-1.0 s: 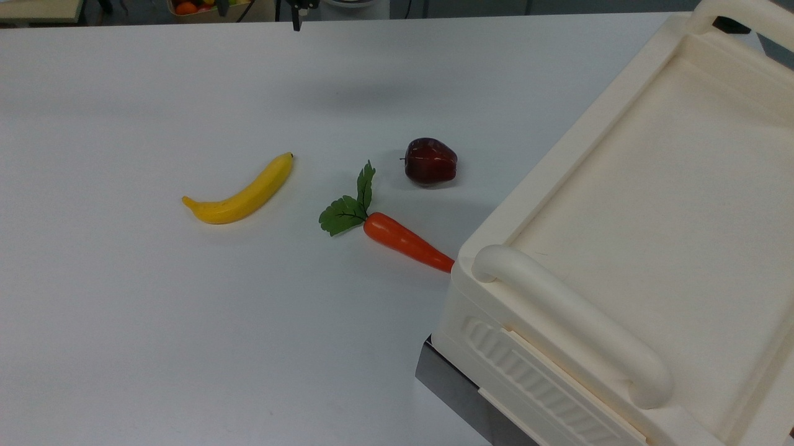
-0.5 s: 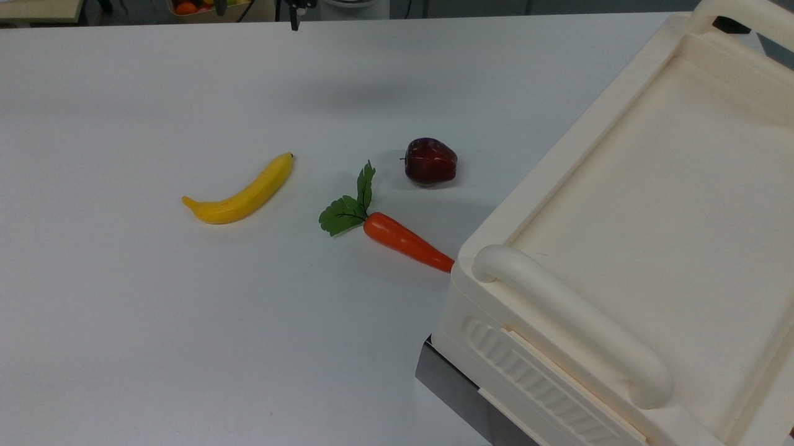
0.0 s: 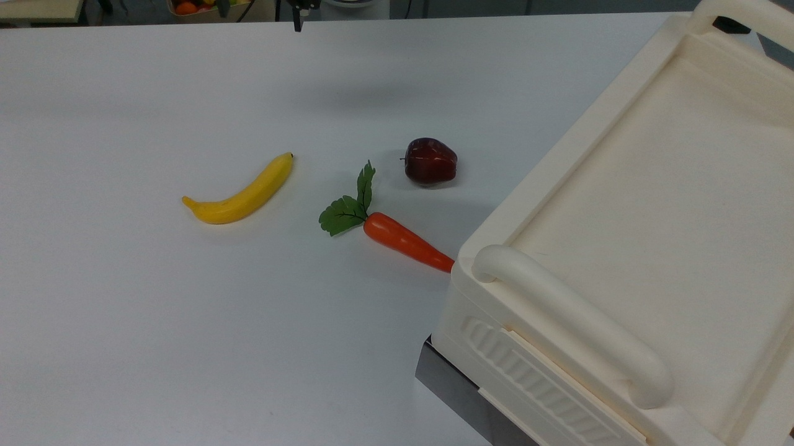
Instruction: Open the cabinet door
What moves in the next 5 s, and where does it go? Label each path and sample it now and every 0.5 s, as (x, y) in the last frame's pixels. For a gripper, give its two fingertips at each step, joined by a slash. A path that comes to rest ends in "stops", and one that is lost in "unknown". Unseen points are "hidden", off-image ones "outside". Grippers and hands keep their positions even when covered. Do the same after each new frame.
gripper: (227, 16)/(295, 28) (261, 33)/(334, 40) (362, 48)/(439, 40) (454, 69)/(526, 48) (522, 84)/(587, 58) (566, 108)/(601, 92) (581, 110)/(606, 98) (589, 107)/(608, 98) (595, 106)/(605, 101) (588, 102)/(598, 97) (567, 92)/(577, 87)

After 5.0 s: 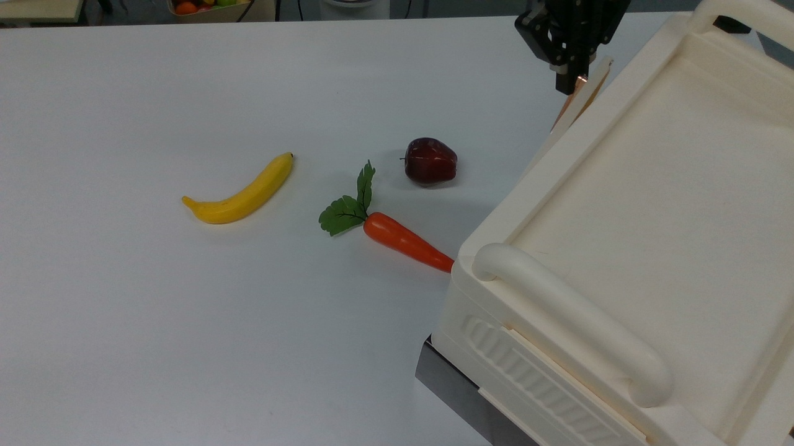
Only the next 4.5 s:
cream cabinet door with copper handle: (540, 170) (491, 158) (457, 157) (439, 160) (430, 162) (384, 187) (346, 225) (371, 196) (353, 214) (350, 218)
gripper: (568, 92)/(578, 88) (446, 88)/(489, 75) (348, 36)/(426, 25) outside (453, 14)/outside (395, 96)/(472, 85) (333, 111)/(410, 106) (310, 122)/(385, 119) (289, 114)/(360, 114) (248, 66)/(316, 72)

